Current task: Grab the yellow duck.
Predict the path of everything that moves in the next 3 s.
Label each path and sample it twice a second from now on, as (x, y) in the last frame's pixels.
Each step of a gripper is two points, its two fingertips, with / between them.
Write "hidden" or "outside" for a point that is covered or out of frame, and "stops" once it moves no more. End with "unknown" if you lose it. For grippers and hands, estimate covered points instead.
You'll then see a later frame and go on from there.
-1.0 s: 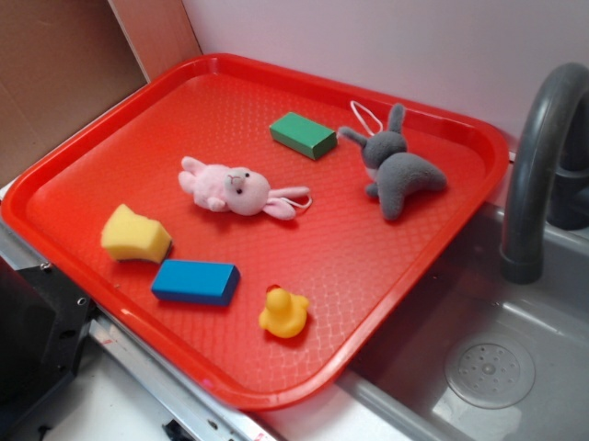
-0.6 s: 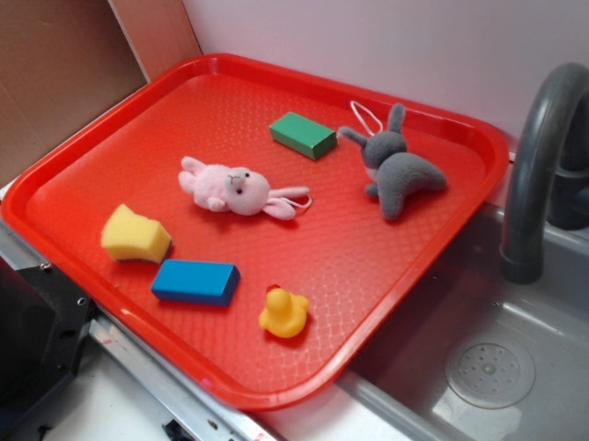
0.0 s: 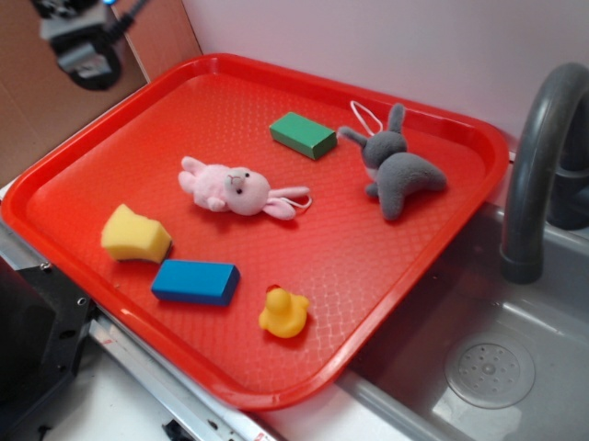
yellow rubber duck: (284, 312) (284, 312) (284, 312) (284, 312) (284, 312) (280, 284) (258, 199)
robot's right gripper: (122, 6)/(122, 64) (292, 105)/(242, 181) (319, 202)/(253, 267) (316, 252)/(250, 313) (325, 291)/(263, 352) (323, 307)/(278, 354) (261, 109)/(245, 153)

